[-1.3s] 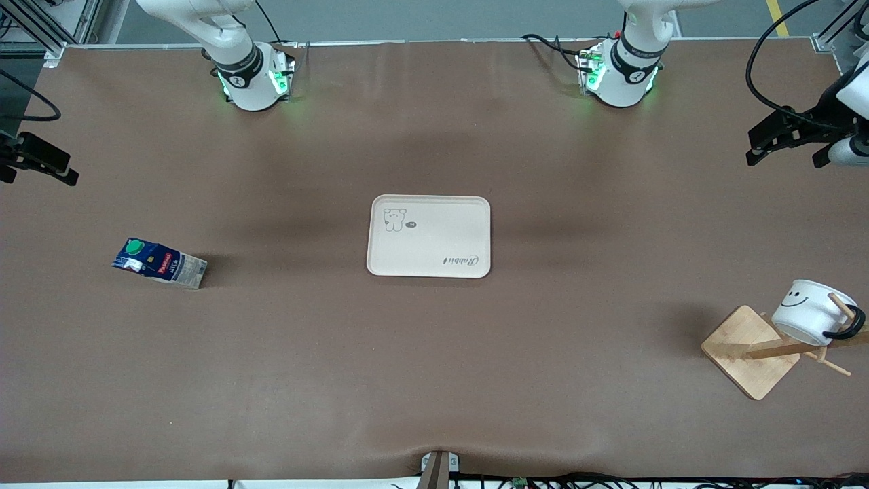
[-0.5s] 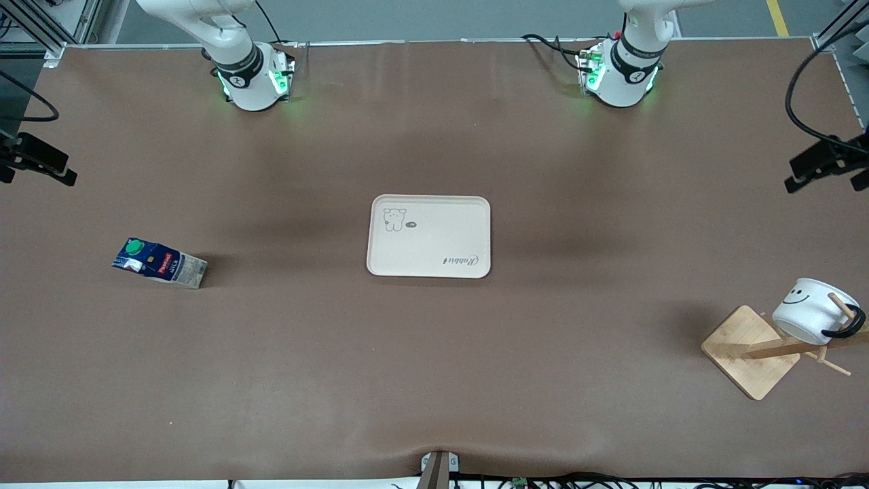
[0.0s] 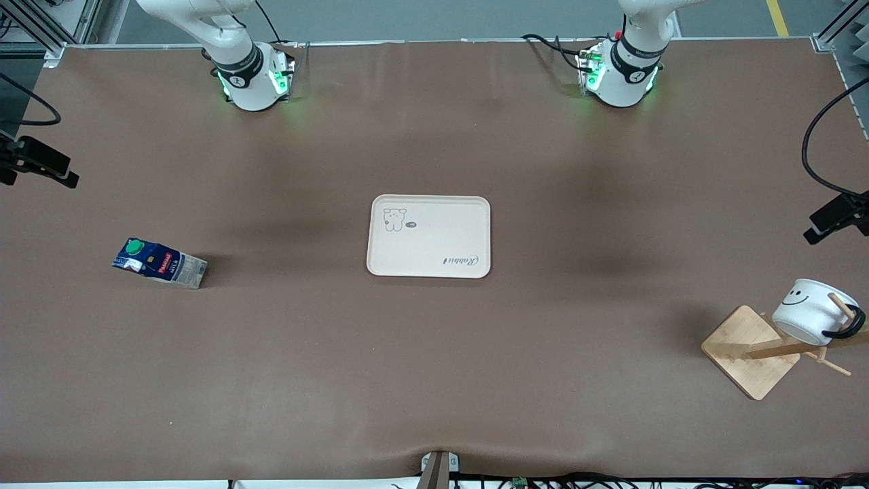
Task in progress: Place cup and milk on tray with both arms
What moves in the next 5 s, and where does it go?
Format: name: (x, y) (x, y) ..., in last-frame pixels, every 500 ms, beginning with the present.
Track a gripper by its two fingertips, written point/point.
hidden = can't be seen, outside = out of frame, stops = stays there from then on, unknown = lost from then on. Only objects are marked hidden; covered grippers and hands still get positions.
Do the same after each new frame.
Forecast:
white smiley mug: (816, 311) (816, 311) (816, 311) (816, 311) (817, 311) (817, 311) (798, 296) (773, 276) (731, 258) (612, 250) hidden
robot's left gripper: (811, 240)/(861, 232) (799, 267)/(844, 259) (791, 279)/(836, 274) (787, 291)/(827, 289) (796, 297)/(809, 297) (794, 299)/(798, 300) (782, 290)/(786, 290) (770, 259)/(774, 260) (714, 244)/(718, 244) (592, 237)/(595, 237) (487, 222)/(490, 221)
robot's right gripper: (17, 180)/(75, 183) (17, 181)/(74, 185) (23, 188)/(80, 192) (28, 194)/(85, 197) (25, 202)/(82, 205) (37, 219)/(93, 222) (44, 224)/(99, 227) (83, 242)/(133, 244) (70, 239)/(119, 243) (76, 245)/(122, 251) (77, 245)/(122, 252)

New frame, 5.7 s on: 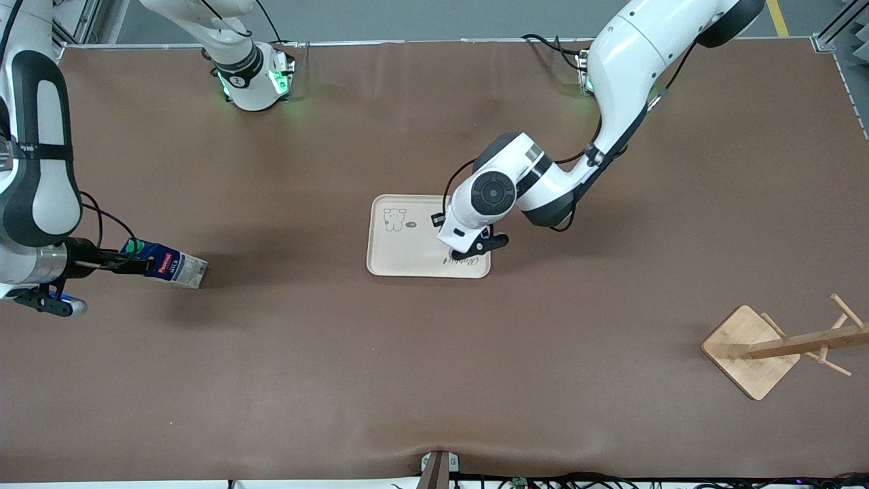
blue milk carton: (160, 262) (160, 262) (167, 263) (198, 258) (251, 247) (333, 227) (369, 224) (385, 229) stops
robot's left gripper: (450, 217)/(453, 216) (448, 219)/(455, 216) (441, 238)/(471, 228) (478, 258)/(515, 241) (628, 266)/(667, 243) (739, 233)/(786, 215) (787, 196)/(845, 182) (780, 169)/(842, 159) (778, 156)/(839, 149) (771, 154)/(833, 148) (761, 156)/(822, 151)
robot's right gripper: (116, 255)/(150, 264) (119, 255)/(152, 266) (128, 256)/(150, 263) (139, 260)/(159, 264) (207, 248)/(230, 248) (311, 222)/(335, 224) (350, 216)/(373, 218) (366, 223)/(387, 226) (358, 220)/(394, 224) (358, 220)/(396, 225) (350, 228)/(393, 233)

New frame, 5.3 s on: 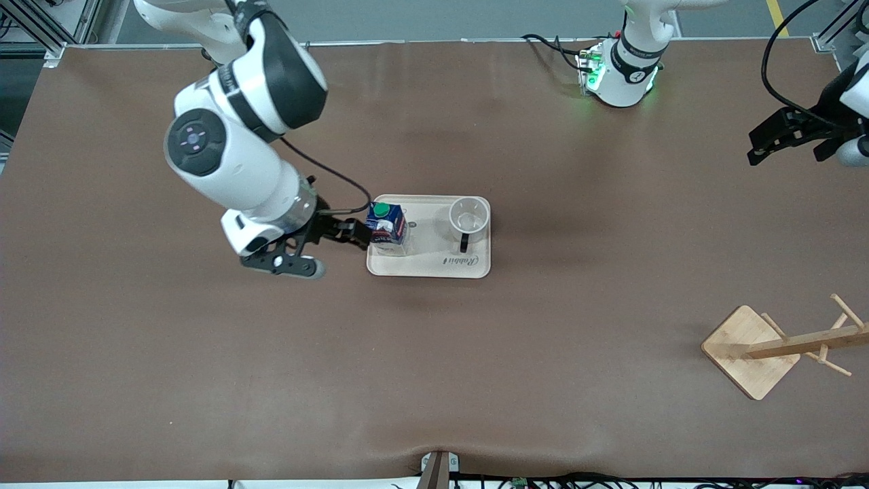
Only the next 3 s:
robot's left gripper: (752, 160)/(812, 157) (738, 159)/(798, 157) (728, 154)/(787, 153) (726, 155)/(786, 154) (726, 155)/(785, 154) (727, 153)/(787, 152) (733, 151)/(794, 151)
robot's right gripper: (318, 241)/(363, 246) (273, 222)/(320, 227) (221, 217)/(274, 209) (105, 222)/(165, 219) (66, 218)/(124, 212) (40, 214)/(99, 212) (13, 199)/(73, 198)

